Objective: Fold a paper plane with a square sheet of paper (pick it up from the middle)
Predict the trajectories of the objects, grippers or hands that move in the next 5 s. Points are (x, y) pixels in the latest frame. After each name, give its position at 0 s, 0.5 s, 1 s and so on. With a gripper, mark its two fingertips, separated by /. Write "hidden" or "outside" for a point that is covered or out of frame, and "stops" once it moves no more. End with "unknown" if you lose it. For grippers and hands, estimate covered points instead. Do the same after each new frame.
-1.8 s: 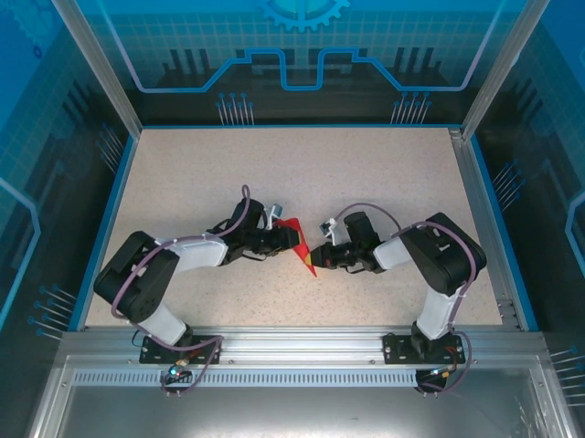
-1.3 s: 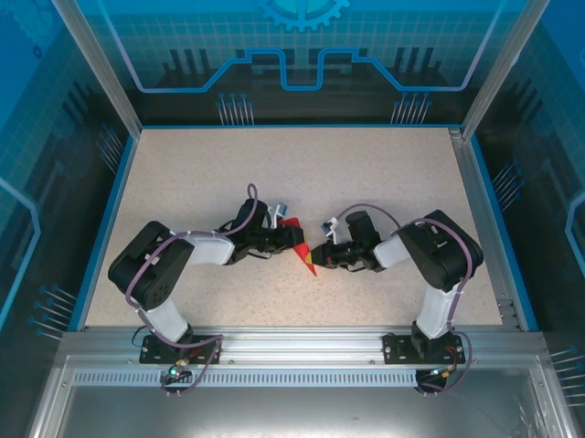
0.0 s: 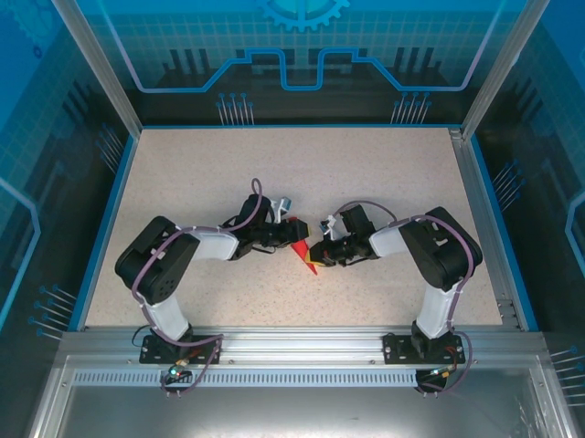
robot's right gripper: (308, 261)/(308, 261) (307, 260)/(307, 260) (307, 260)/(307, 260) (306, 260)/(308, 261) (313, 262)/(313, 262) (315, 266)/(318, 267) (317, 267)/(319, 268) (319, 269)/(320, 270) (320, 270)/(324, 270) (309, 256)/(309, 256) (308, 262)/(308, 262)

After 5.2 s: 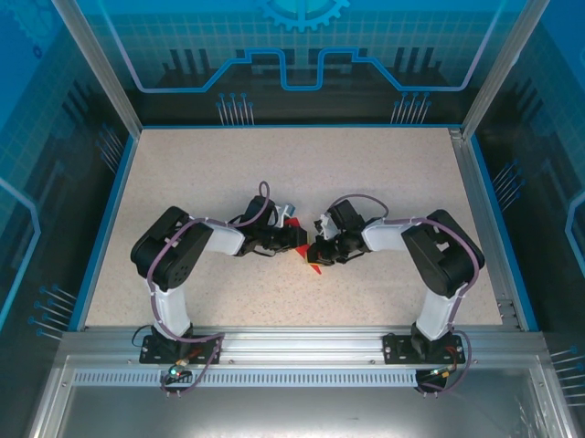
robot's left gripper: (303, 244)/(308, 242) (302, 244)/(308, 242) (303, 244)/(308, 242) (302, 244)/(308, 242) (302, 243)/(309, 241) (300, 238)/(308, 235) (301, 240)/(309, 236) (294, 236)/(302, 233) (282, 228)/(290, 223) (276, 224)/(283, 220) (274, 214)/(282, 210)
robot's right gripper: (308, 262)/(308, 262) (313, 269)/(314, 269) (320, 274)/(321, 274) (309, 255)/(310, 255) (309, 260)/(309, 260) stops

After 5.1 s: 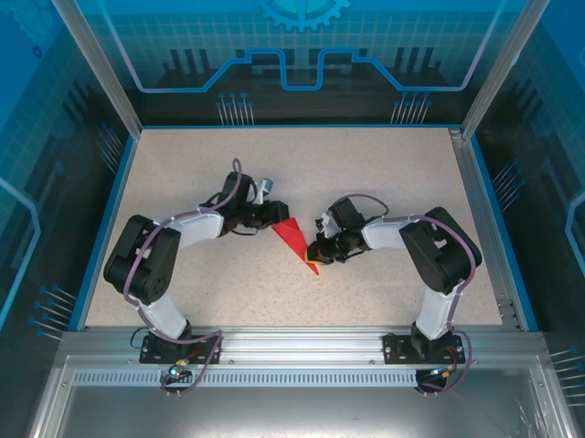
red paper plane: (292, 240) (292, 240) (292, 240) (292, 240) (292, 240) (292, 241) (294, 242) (298, 245) (301, 248) stops
robot's left gripper: (282, 219)/(290, 215) (287, 227)/(294, 224) (270, 218)/(277, 214) (276, 207)/(282, 204) (297, 240)/(303, 238) (298, 246)/(303, 244) (298, 246)/(303, 244) (298, 246)/(302, 244) (298, 246)/(301, 244) (298, 246)/(301, 245) (285, 238)/(297, 234)
robot's right gripper: (307, 261)/(307, 261) (307, 261)/(307, 261) (307, 261)/(307, 261) (307, 261)/(307, 261) (307, 261)/(307, 261) (308, 262)/(308, 262) (308, 268)/(309, 268) (313, 272)/(314, 272) (319, 278)/(321, 279) (324, 283)/(327, 283) (339, 259)/(346, 261)

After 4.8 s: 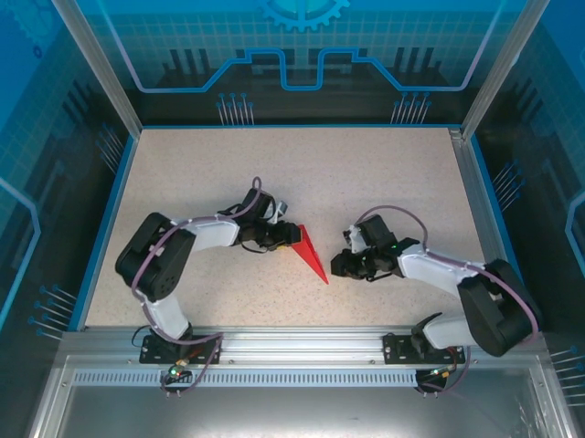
red paper plane: (303, 248) (303, 248) (303, 248) (303, 249) (302, 250) (303, 245) (306, 234) (310, 222) stops
robot's left gripper: (290, 244)/(301, 241) (290, 247)/(307, 241) (284, 246)/(300, 240) (279, 250)/(289, 246) (278, 253)/(285, 250) (278, 253)/(284, 250) (279, 251)/(285, 248) (265, 236)/(274, 233) (257, 239)/(266, 235) stops
robot's right gripper: (331, 271)/(336, 272) (336, 259)/(345, 261) (321, 253)/(331, 254) (312, 254)/(323, 254) (303, 257)/(314, 257) (304, 261)/(312, 259) (307, 262)/(308, 261) (316, 231)/(316, 231) (313, 233)/(313, 233) (316, 236)/(319, 236) (310, 234)/(317, 234)

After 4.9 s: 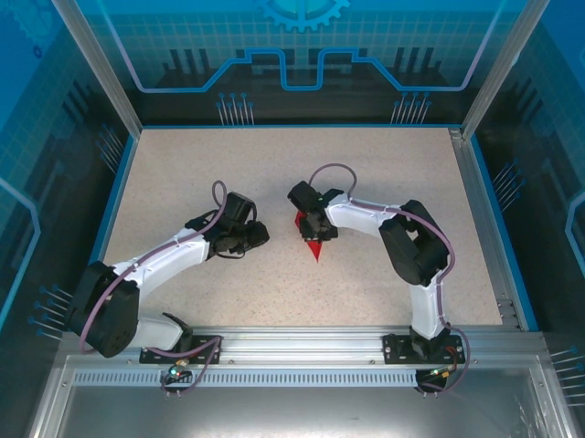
robot's left gripper: (254, 241)/(264, 236) (255, 243)/(264, 239) (255, 243)/(264, 239) (255, 243)/(264, 239) (255, 243)/(264, 239) (245, 234)/(258, 229) (184, 221)/(215, 209) (179, 208)/(211, 200) (185, 211)/(215, 208) (188, 206)/(219, 205) (187, 206)/(218, 204)
robot's right gripper: (312, 236)/(319, 236) (307, 235)/(315, 234) (308, 236)/(315, 235) (303, 236)/(316, 236) (303, 235)/(319, 234) (324, 205)/(347, 206) (411, 213)/(436, 218) (399, 209)/(422, 210) (381, 209)/(404, 206) (378, 206)/(409, 202) (378, 206)/(409, 202)

